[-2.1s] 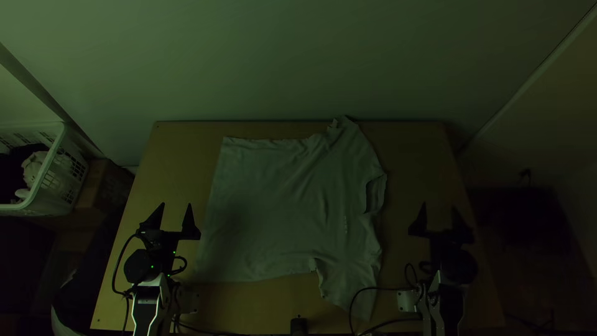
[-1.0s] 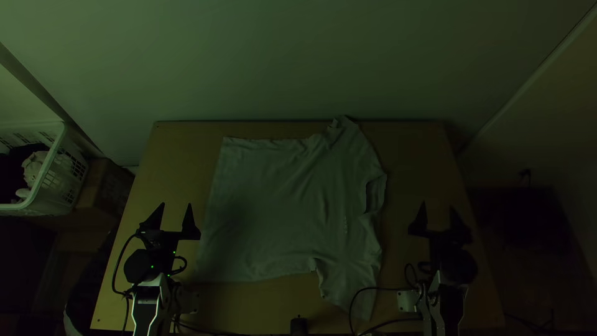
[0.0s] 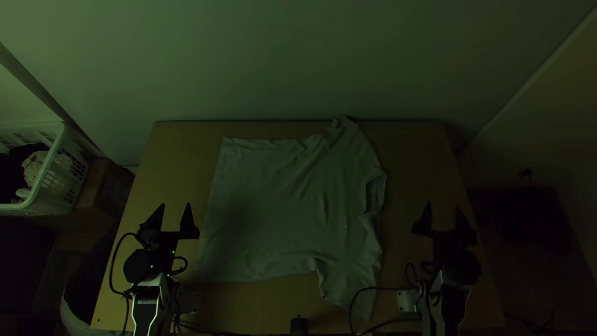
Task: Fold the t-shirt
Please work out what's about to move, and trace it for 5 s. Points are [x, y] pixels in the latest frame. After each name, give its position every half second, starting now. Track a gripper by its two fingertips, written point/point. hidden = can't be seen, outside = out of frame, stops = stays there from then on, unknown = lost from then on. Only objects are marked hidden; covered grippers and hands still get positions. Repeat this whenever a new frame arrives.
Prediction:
robot's left gripper: [164, 204]/[192, 203] [158, 186]/[188, 185] [156, 140]/[187, 139] [182, 126]/[209, 127] [198, 122]/[223, 122] [212, 136]/[234, 136] [213, 135]/[234, 136] [213, 143]/[234, 144] [213, 142]/[234, 144] [214, 137]/[235, 139] [213, 130]/[235, 131]
robot's right gripper: [428, 200]/[458, 206] [442, 174]/[475, 180] [449, 138]/[484, 144] [426, 118]/[459, 120] [403, 114]/[432, 115] [396, 110]/[422, 114] [389, 113]/[414, 118] [386, 116]/[410, 120] [383, 113]/[407, 117] [366, 120]/[389, 123] [359, 128]/[380, 132]

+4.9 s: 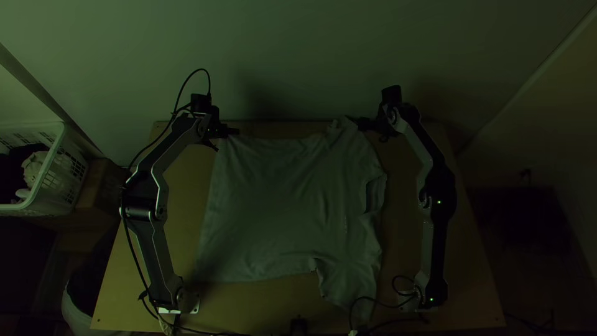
light grey t-shirt: [296, 211] [296, 211] [296, 211] [295, 209] [294, 198] [294, 200] [294, 203] [293, 209] [292, 214] stops
robot's left gripper: [213, 129]/[235, 131] [213, 131]/[235, 132] [213, 133]/[235, 135] [222, 129]/[226, 129] [214, 118]/[214, 118] [216, 130]/[216, 130] [213, 131]/[213, 131] [211, 139]/[211, 139] [209, 153]/[209, 153] [199, 169]/[223, 168] [195, 171]/[219, 170]
robot's right gripper: [360, 127]/[381, 131] [358, 131]/[379, 135] [354, 136]/[374, 139] [353, 132]/[373, 135] [359, 125]/[380, 128] [362, 125]/[384, 128] [366, 140]/[389, 142] [369, 156]/[393, 157] [367, 174]/[392, 174] [367, 191]/[391, 191] [374, 182]/[400, 182]

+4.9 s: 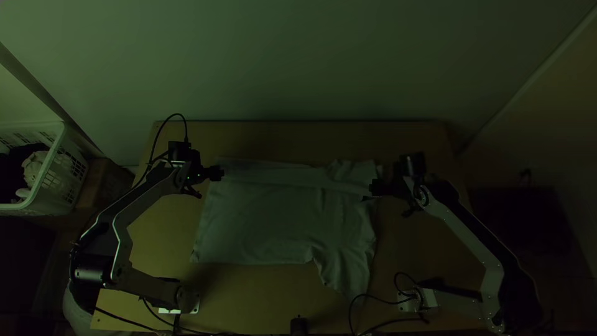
robot's left gripper: [197, 173]/[221, 171] [188, 173]/[215, 172] [177, 207]/[204, 209] [173, 239]/[200, 243] [171, 250]/[197, 257] [173, 254]/[198, 262] [175, 252]/[199, 261] [182, 246]/[206, 258] [181, 246]/[205, 256] [180, 239]/[204, 248] [178, 240]/[203, 248]
robot's right gripper: [371, 183]/[397, 183] [381, 188]/[409, 189] [376, 214]/[405, 214] [364, 228]/[392, 228] [364, 229]/[392, 229] [364, 229]/[392, 230] [364, 230]/[391, 230] [366, 243]/[394, 242] [367, 255]/[395, 254] [359, 263]/[385, 261] [355, 259]/[380, 255]

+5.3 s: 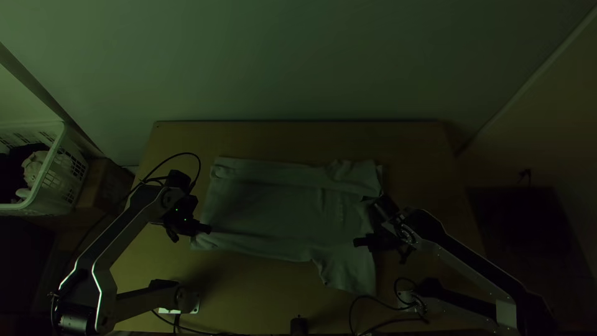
light grey t-shirt: [295, 213] [295, 205] [296, 197] [295, 191] [294, 188] [293, 187] [293, 187] [293, 187] [293, 187] [288, 186] [265, 184]
robot's left gripper: [179, 231]/[205, 237] [179, 213]/[205, 219] [186, 181]/[211, 187] [192, 158]/[217, 164] [199, 158]/[222, 163] [206, 150]/[228, 147] [202, 157]/[217, 149] [198, 170]/[212, 163] [206, 179]/[219, 173] [231, 178]/[246, 174] [224, 185]/[242, 180]
robot's right gripper: [354, 246]/[380, 244] [365, 232]/[391, 232] [369, 206]/[394, 209] [368, 184]/[393, 188] [364, 165]/[387, 170] [370, 158]/[392, 162] [389, 136]/[414, 142] [404, 122]/[430, 130] [403, 122]/[429, 130] [401, 126]/[427, 134] [399, 135]/[425, 143]

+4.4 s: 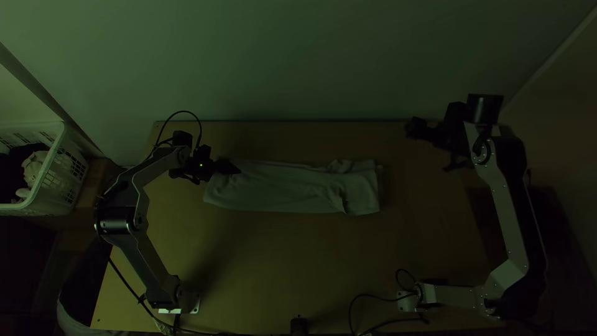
light grey t-shirt: [293, 187] [270, 185] [246, 183] [223, 181] [251, 183] [267, 186] [270, 186] stops
robot's left gripper: [228, 178]/[242, 173] [230, 183]/[247, 178] [178, 179]/[199, 173] [164, 161]/[189, 156] [213, 153]/[240, 152] [258, 168]/[283, 169] [291, 173]/[315, 175] [289, 171]/[313, 169] [269, 157]/[294, 157] [197, 132]/[225, 127] [134, 156]/[166, 152]
robot's right gripper: [402, 124]/[428, 132] [399, 133]/[426, 141] [398, 139]/[424, 146] [397, 144]/[422, 151] [406, 149]/[431, 157] [406, 161]/[432, 168] [397, 174]/[423, 179] [397, 168]/[422, 174] [404, 171]/[431, 174] [435, 153]/[471, 152] [460, 147]/[507, 143]

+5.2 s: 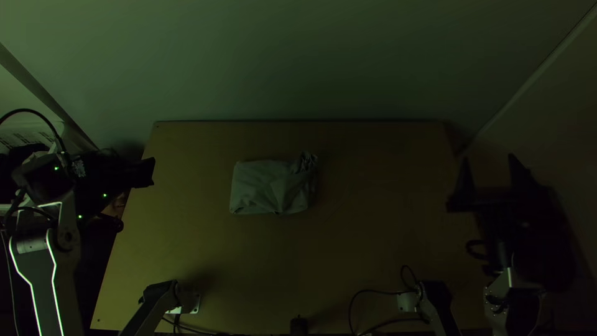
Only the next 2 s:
robot's left gripper: [124, 162]/[157, 158] [127, 188]/[161, 186] [134, 199]/[167, 196] [153, 206]/[182, 203] [154, 209]/[183, 206]
robot's right gripper: [462, 153]/[511, 150] [461, 168]/[510, 167] [434, 181]/[474, 180] [428, 194]/[464, 197] [431, 202]/[463, 208]

